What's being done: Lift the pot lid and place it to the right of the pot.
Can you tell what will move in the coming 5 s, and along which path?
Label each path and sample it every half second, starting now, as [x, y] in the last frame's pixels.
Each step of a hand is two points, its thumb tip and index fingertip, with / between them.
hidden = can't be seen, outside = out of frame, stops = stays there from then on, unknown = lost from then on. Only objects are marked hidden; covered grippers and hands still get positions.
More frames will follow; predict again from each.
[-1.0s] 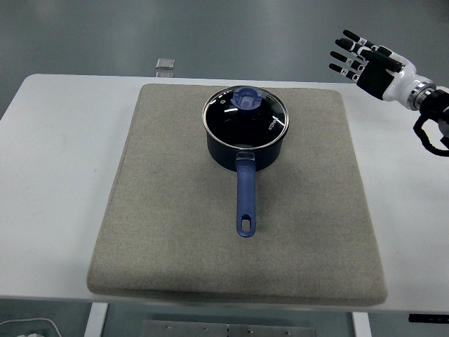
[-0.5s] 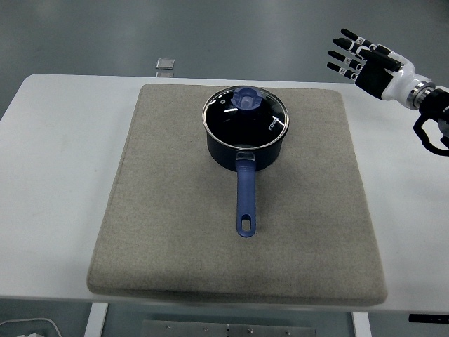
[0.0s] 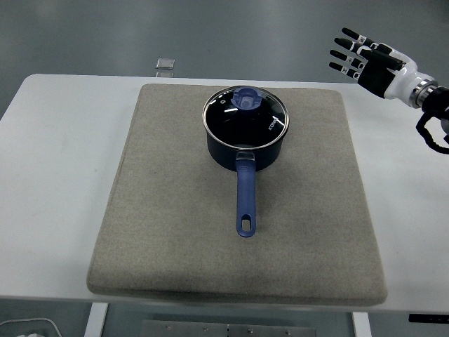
glass pot lid with blue knob: [246, 117] [246, 117] [246, 117] [246, 117] [246, 117] [246, 117] [246, 117] [246, 117] [245, 116] [268, 90] [315, 92]
black and white robot hand: [338, 41]/[342, 29] [330, 48]/[334, 33] [311, 50]/[316, 25] [288, 76]/[287, 39] [276, 99]/[260, 55] [270, 108]/[239, 71] [256, 115]/[227, 81] [257, 115]/[234, 88] [257, 112]/[234, 88] [282, 86]/[260, 63] [328, 89]/[312, 65]

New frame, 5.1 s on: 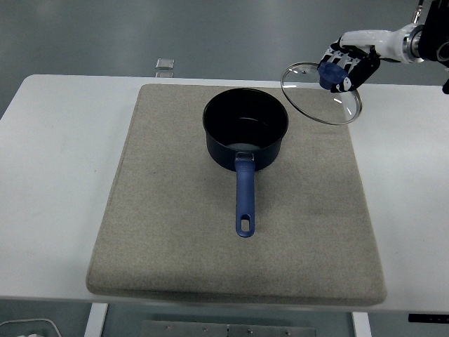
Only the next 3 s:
glass pot lid with blue knob: [321, 93] [330, 118] [327, 132] [325, 136] stops
black and white robot hand: [335, 90]/[319, 66] [342, 117]/[328, 93] [337, 131]/[325, 107] [321, 119]/[310, 89] [299, 95]/[290, 57] [305, 65]/[310, 41] [314, 73]/[319, 53]

